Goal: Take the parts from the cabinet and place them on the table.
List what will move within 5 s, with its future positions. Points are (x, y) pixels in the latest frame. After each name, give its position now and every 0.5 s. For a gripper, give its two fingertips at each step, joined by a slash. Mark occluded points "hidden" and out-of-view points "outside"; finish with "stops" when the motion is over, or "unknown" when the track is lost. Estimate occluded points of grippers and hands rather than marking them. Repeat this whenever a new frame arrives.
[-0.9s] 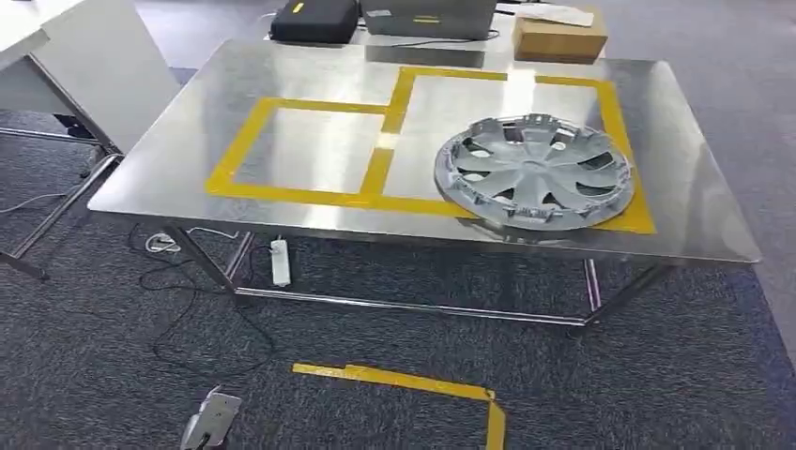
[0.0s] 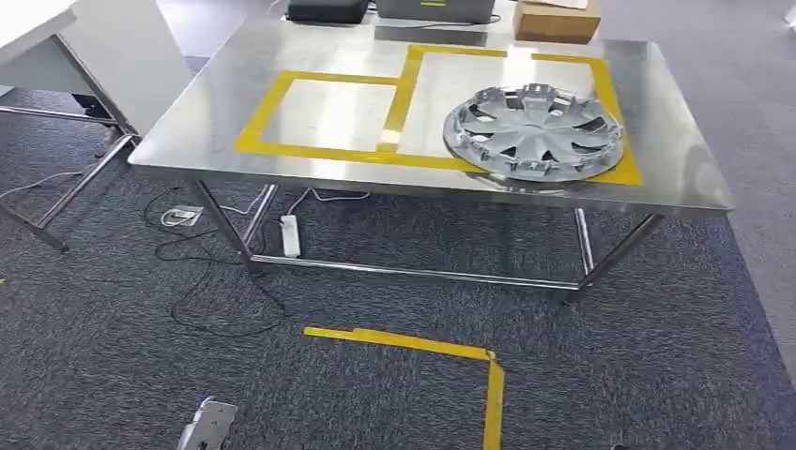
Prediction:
left gripper: (224, 404)/(213, 398) (226, 404)/(214, 398) (223, 404)/(212, 397) (222, 404)/(211, 398) (219, 408)/(208, 402) (216, 410)/(204, 404) (212, 413)/(199, 406) (212, 414)/(198, 408) (209, 417)/(194, 411) stops

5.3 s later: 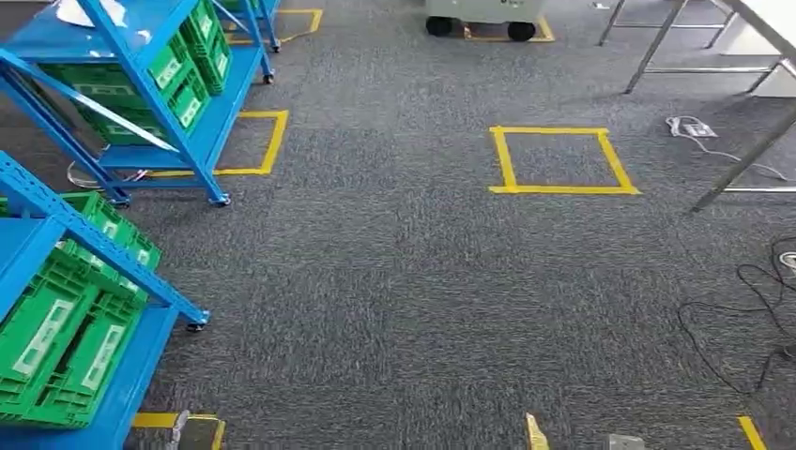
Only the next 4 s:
left gripper: (204, 420)/(190, 413) (203, 423)/(188, 416) (205, 419)/(190, 411) (200, 421)/(185, 415) (204, 422)/(188, 415) (196, 428)/(181, 423) (186, 432)/(174, 431) (180, 433)/(168, 433) (175, 434)/(163, 433)

